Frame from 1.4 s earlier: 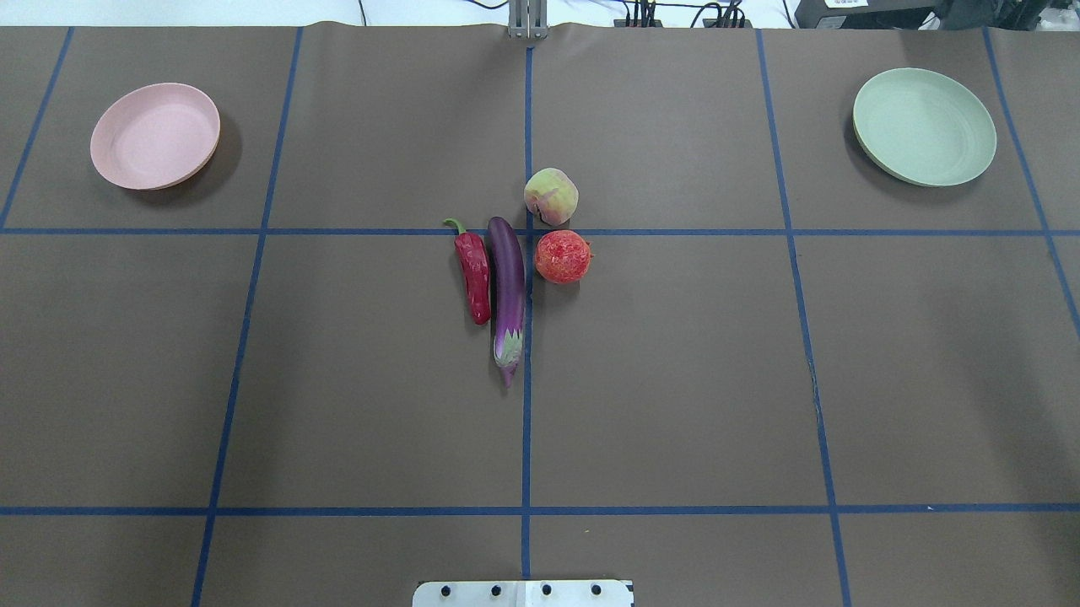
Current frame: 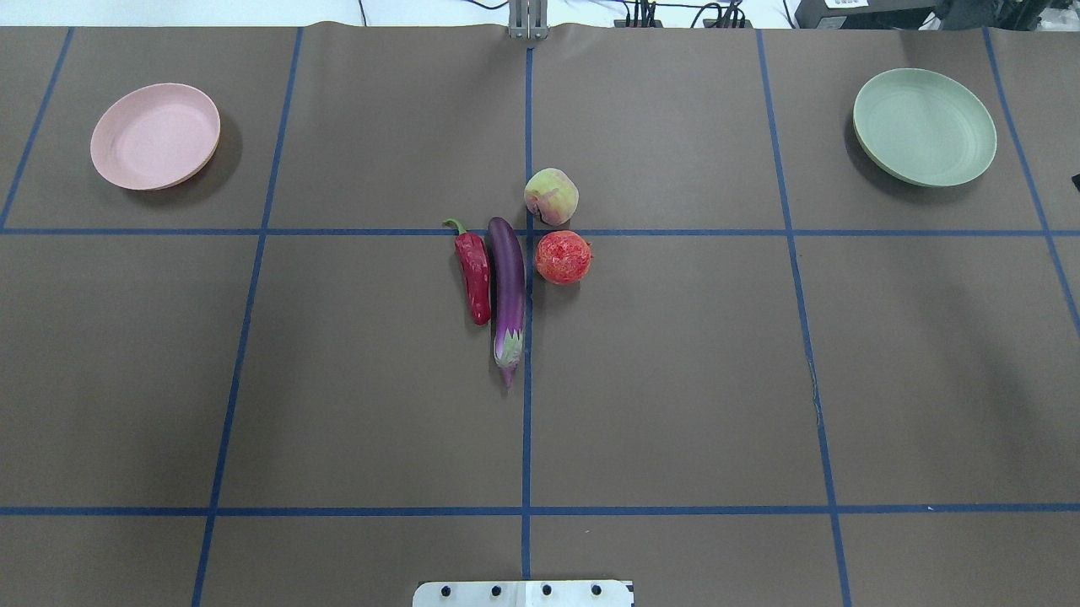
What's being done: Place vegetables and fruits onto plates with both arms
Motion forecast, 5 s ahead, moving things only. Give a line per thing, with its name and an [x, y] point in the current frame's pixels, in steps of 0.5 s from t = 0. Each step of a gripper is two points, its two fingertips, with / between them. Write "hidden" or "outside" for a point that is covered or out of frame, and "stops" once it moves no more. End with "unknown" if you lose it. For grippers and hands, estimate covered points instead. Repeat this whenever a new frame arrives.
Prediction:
yellow-pink peach: [550, 196] [551, 196] [553, 196] [560, 190] [574, 177] [574, 178] [575, 174] [577, 169] [577, 174] [578, 179] [594, 156]
robot's right gripper: [1074, 189]/outside [850, 174]/[895, 150] [612, 162]/[669, 140] [535, 182]/[589, 159] [534, 198]/[585, 172] [557, 171]/[605, 141] [562, 166]/[610, 136] [547, 162]/[595, 134] [546, 164]/[594, 136] [552, 182]/[598, 155] [561, 180]/[600, 157]

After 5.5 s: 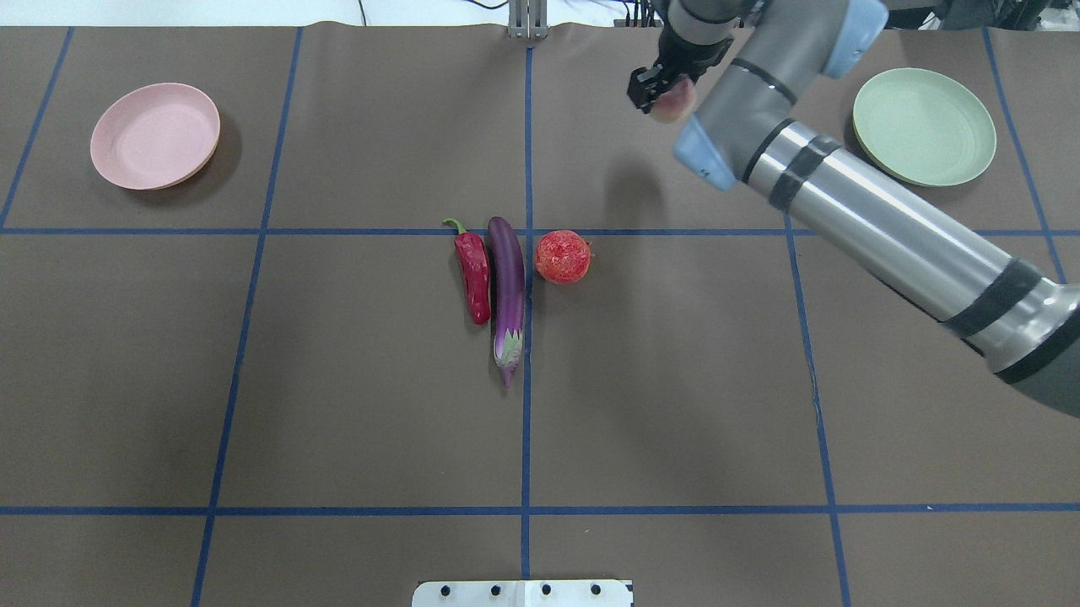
yellow-pink peach: [672, 98] [869, 109] [951, 137] [952, 150] [944, 143] stops
red pomegranate: [562, 256] [562, 256] [562, 256] [562, 256] [562, 256] [562, 256] [562, 256] [567, 249] [598, 203] [644, 153] [790, 106]
robot's right gripper: [645, 110]/[685, 87] [869, 105]/[903, 82] [936, 138]/[972, 118] [886, 87]/[935, 67] [697, 122]/[755, 104] [549, 214]/[608, 196] [530, 250]/[587, 231] [533, 264]/[588, 244] [541, 253]/[589, 236] [616, 160]/[665, 144] [767, 114]/[810, 96]

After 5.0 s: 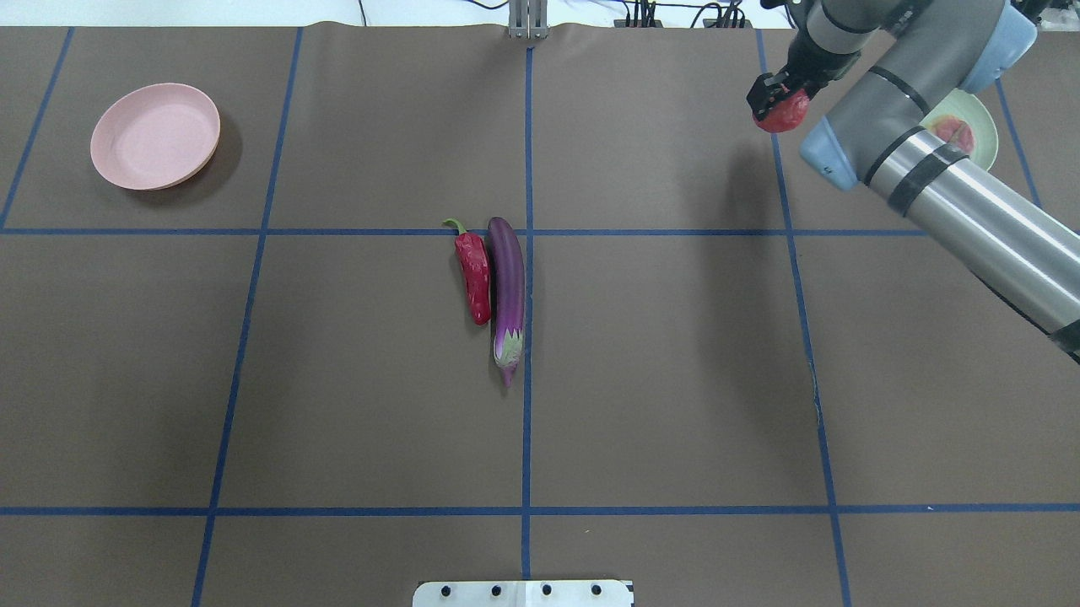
red pomegranate: [781, 108] [872, 91] [895, 102] stops
robot's left gripper: outside outside outside outside outside outside [184, 184]/[251, 184] [393, 272]/[462, 267] [456, 336]/[519, 335] [482, 342]/[540, 339] [501, 339]/[525, 338]
robot's right gripper: [755, 116]/[798, 98] [847, 101]/[889, 80] [870, 113]/[917, 87] [892, 84]/[948, 66] [1032, 54]/outside outside outside stops

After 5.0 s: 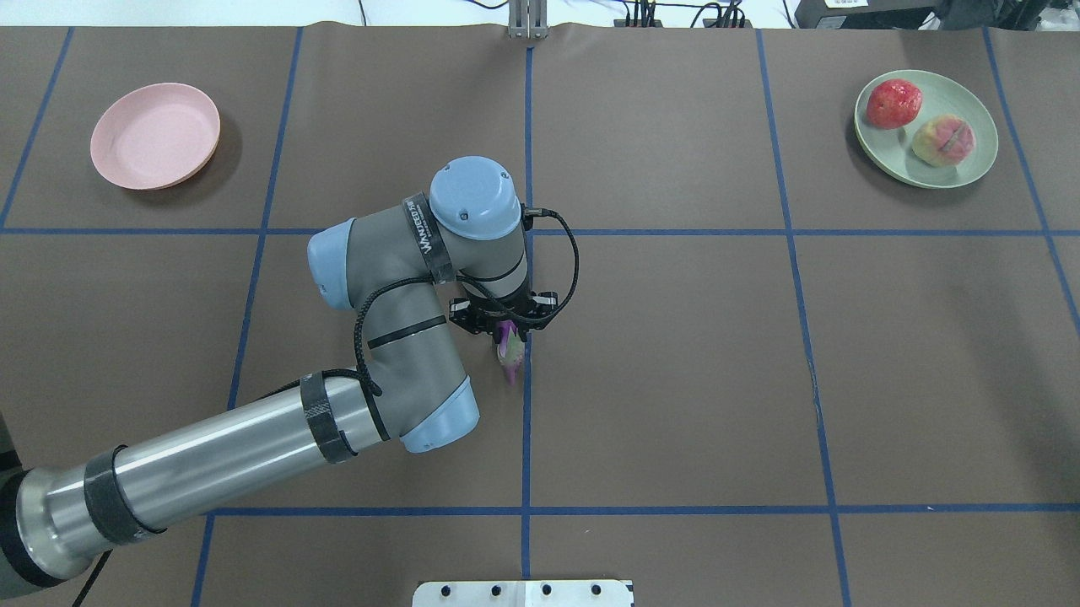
purple eggplant: [510, 295] [442, 191] [375, 88] [308, 97] [241, 113] [174, 128] [164, 130] stops
red chili pepper: hidden hidden [472, 273] [472, 273] [472, 273] [472, 273] [472, 273] [472, 273] [471, 271] [463, 256] [454, 241]
robot's left gripper: [501, 341]/[526, 339] [495, 281]/[517, 278] [373, 143]/[396, 141] [165, 66]/[187, 71] [88, 123]/[106, 130] [121, 161]/[147, 172] [163, 120]/[219, 137] [336, 168]/[399, 165] [421, 246]/[482, 236] [443, 283]/[497, 273] [462, 282]/[482, 278]

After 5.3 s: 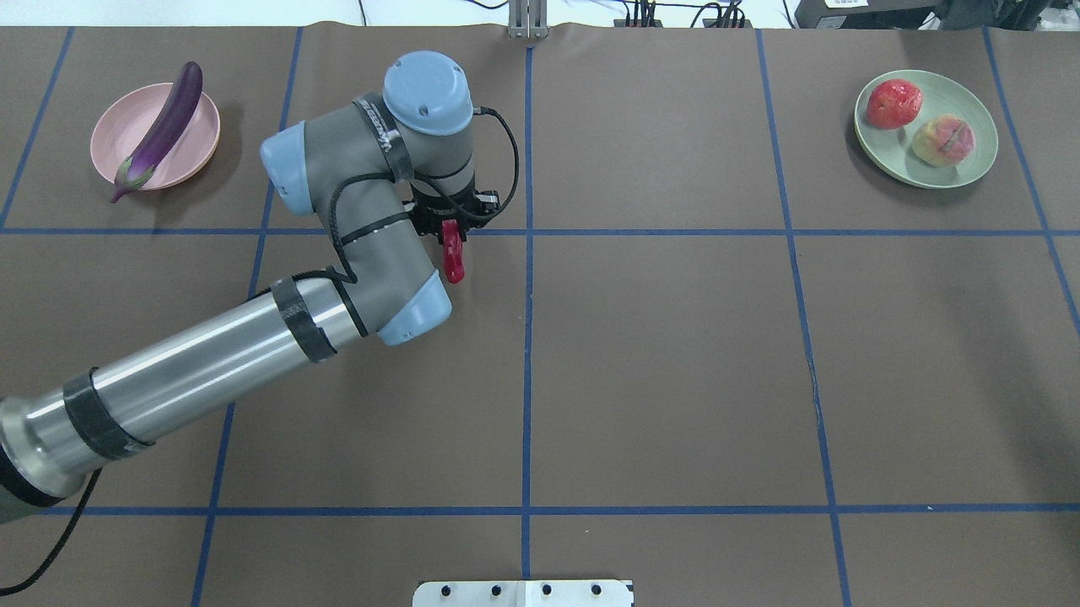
red chili pepper: [449, 233] [288, 105] [121, 72] [115, 111] [131, 124] stops
robot's left gripper: [442, 243]/[460, 241] [288, 138]/[307, 143] [112, 84]/[131, 93] [64, 81]/[104, 100] [60, 70]/[124, 96] outside/[14, 85] outside outside outside outside outside

